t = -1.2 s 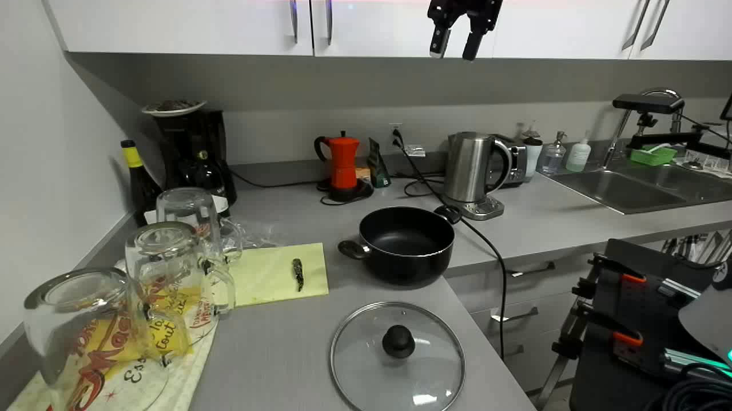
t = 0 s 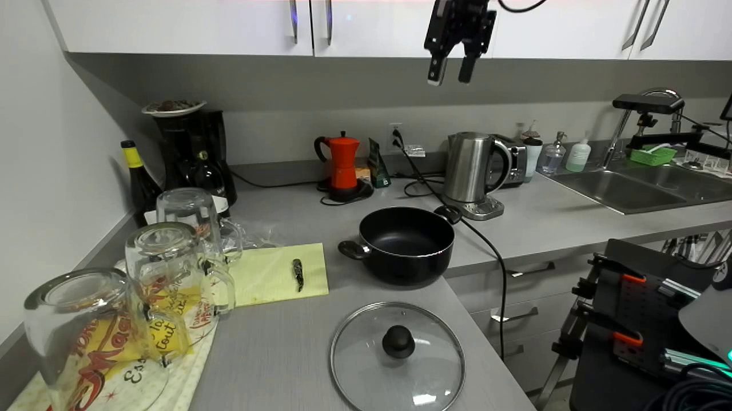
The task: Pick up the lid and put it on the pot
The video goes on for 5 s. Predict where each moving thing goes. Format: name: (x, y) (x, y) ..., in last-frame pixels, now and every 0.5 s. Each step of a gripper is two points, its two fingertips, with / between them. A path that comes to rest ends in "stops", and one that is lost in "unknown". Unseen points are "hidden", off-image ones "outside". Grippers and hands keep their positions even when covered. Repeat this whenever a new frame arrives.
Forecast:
glass pot lid with black knob: (397, 357) (397, 357) (397, 357) (397, 357) (397, 357) (397, 357) (397, 357) (397, 357) (396, 358) (392, 356) (383, 346)
gripper: (462, 81)/(434, 85) (442, 163)/(423, 180) (428, 212)/(419, 237) (409, 252)/(410, 282) (407, 297)/(419, 332) (403, 318)/(421, 352) (391, 319)/(412, 350) (393, 322)/(412, 350) (397, 330)/(408, 346) (393, 328)/(405, 344) (385, 318)/(398, 336)

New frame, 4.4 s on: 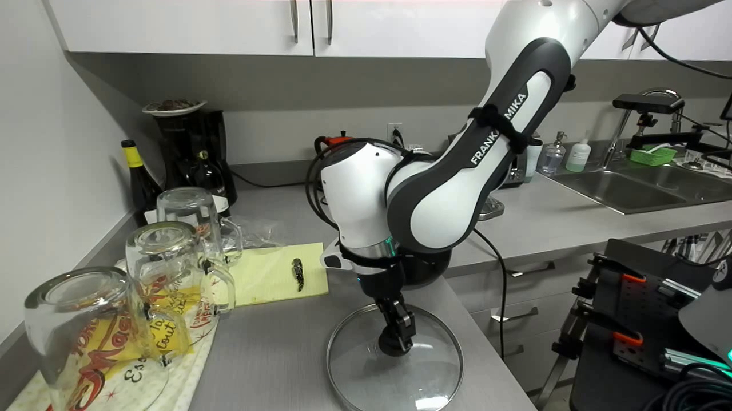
glass pot lid with black knob: (393, 358) (385, 348) (375, 320) (363, 268) (369, 221) (382, 201) (395, 205) (401, 217) (405, 219) (407, 222) (408, 226)
gripper: (394, 328)/(406, 345) (387, 321)/(400, 339) (377, 295)/(387, 314) (369, 244)/(373, 261) (377, 197)/(375, 208) (391, 184)/(387, 192) (403, 190)/(397, 198) (409, 204)/(404, 211) (414, 205)/(408, 212) (415, 207)/(409, 214) (416, 212)/(410, 219)

